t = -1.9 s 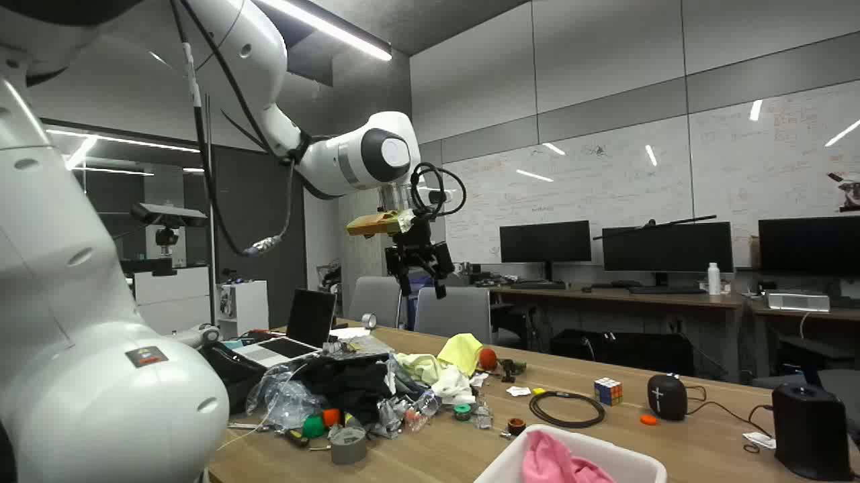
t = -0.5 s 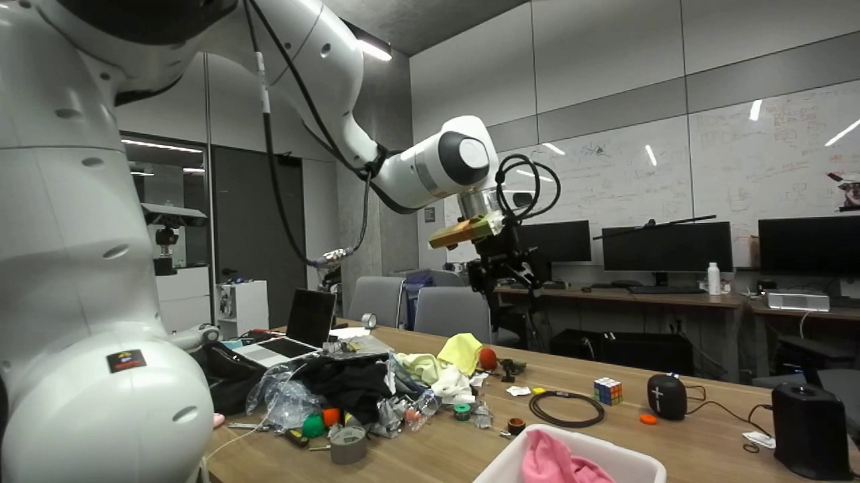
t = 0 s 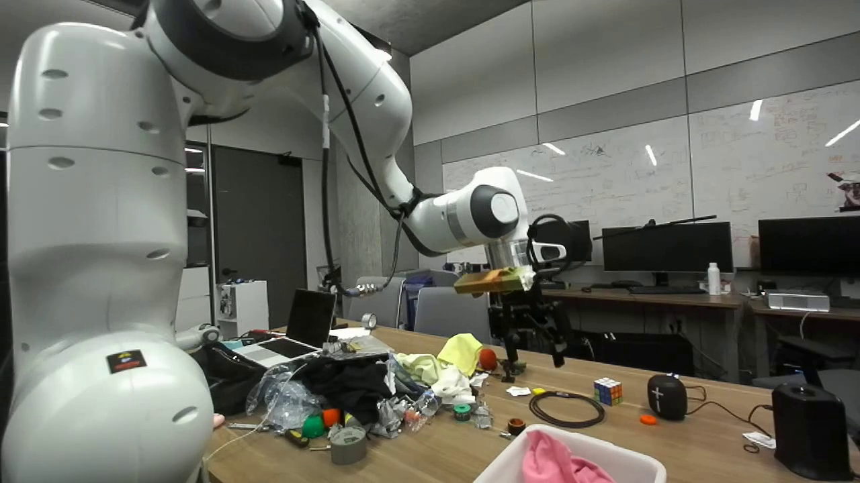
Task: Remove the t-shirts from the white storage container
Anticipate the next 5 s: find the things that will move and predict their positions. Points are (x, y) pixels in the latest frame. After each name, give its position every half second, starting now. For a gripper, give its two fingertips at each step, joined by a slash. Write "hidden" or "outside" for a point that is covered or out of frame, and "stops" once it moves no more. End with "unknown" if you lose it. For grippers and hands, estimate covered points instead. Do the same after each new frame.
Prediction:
peach t-shirt: hidden hidden hidden hidden hidden hidden hidden (552, 480) (548, 458) (529, 387) (499, 335)
gripper: (560, 365)/(517, 363) (591, 441)/(541, 431) (603, 478)/(552, 459) outside/(545, 481) outside outside outside outside (544, 439)/(538, 436) (524, 341)/(519, 341) (495, 287)/(491, 287)

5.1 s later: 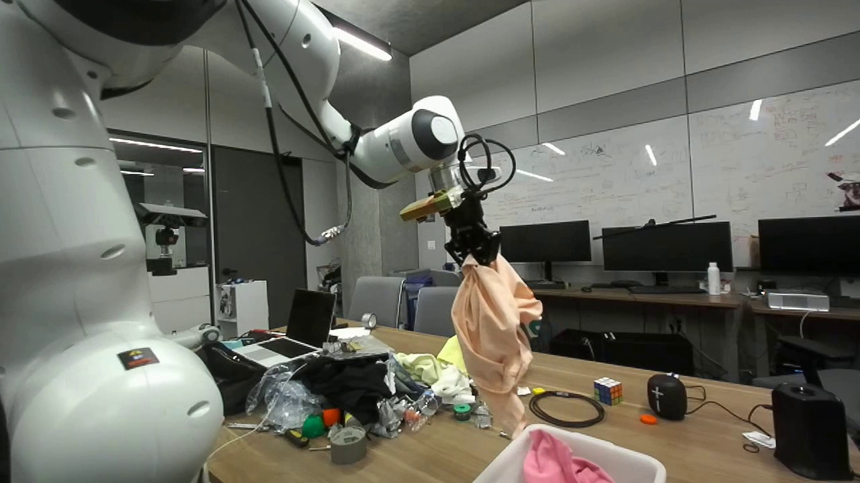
peach t-shirt: (494, 329) (444, 319) (421, 318) (422, 367) (429, 446) (430, 456) stops
gripper: (489, 285)/(485, 285) (436, 276)/(432, 277) (413, 275)/(409, 276) (420, 273)/(400, 280) (444, 271)/(410, 282) (504, 272)/(467, 282) (557, 285)/(516, 294) (584, 327)/(539, 334) (603, 370)/(555, 372) (613, 389)/(565, 389) (615, 415)/(568, 413)

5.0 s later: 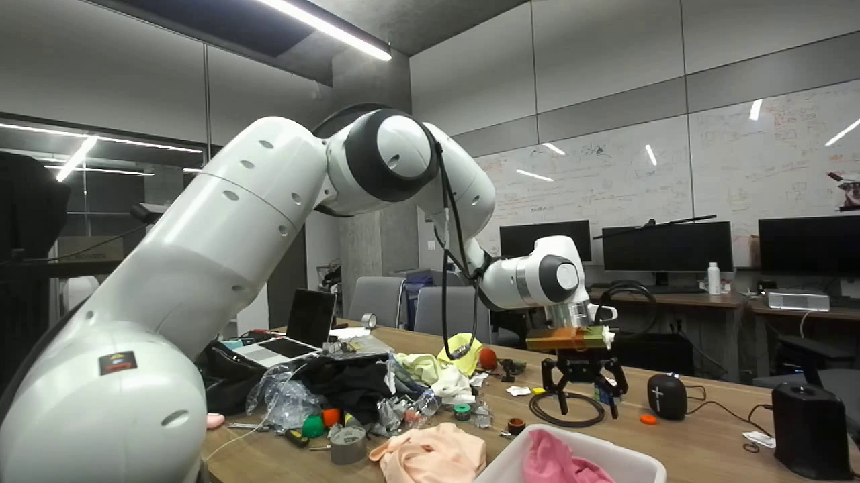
pink t-shirt: (559, 466) (559, 466) (559, 467) (557, 470) (556, 472) (554, 474) (560, 465) (568, 453) (575, 440) (537, 389) (492, 332)
gripper: (615, 415)/(568, 413) (604, 447)/(558, 441) (607, 457)/(560, 449) (594, 472)/(549, 461) outside/(536, 477) outside/(538, 478) outside/(548, 482) (558, 478)/(554, 476) (562, 424)/(558, 423) (539, 352)/(535, 352) (481, 309)/(477, 309)

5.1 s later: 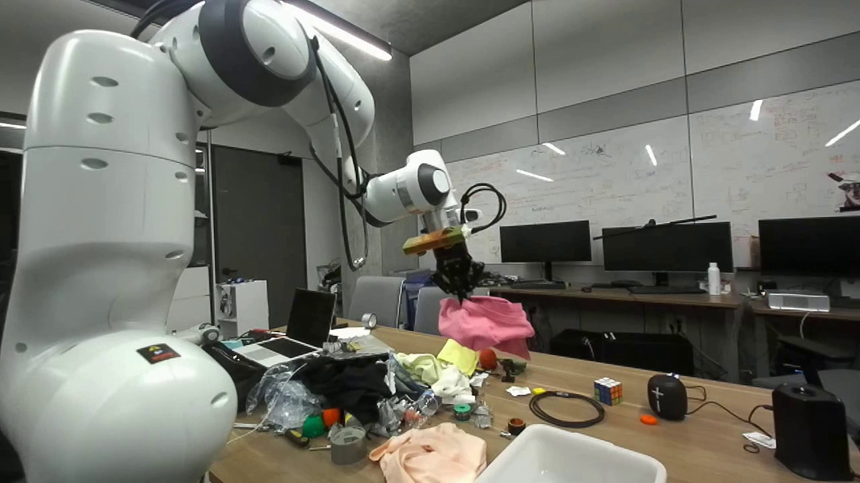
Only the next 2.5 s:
pink t-shirt: (486, 325) (469, 365) (452, 406) (435, 444) stops
gripper: (472, 307)/(469, 308) (429, 303)/(426, 304) (430, 298)/(412, 303) (461, 294)/(427, 304) (475, 302)/(439, 312) (455, 311)/(421, 315)

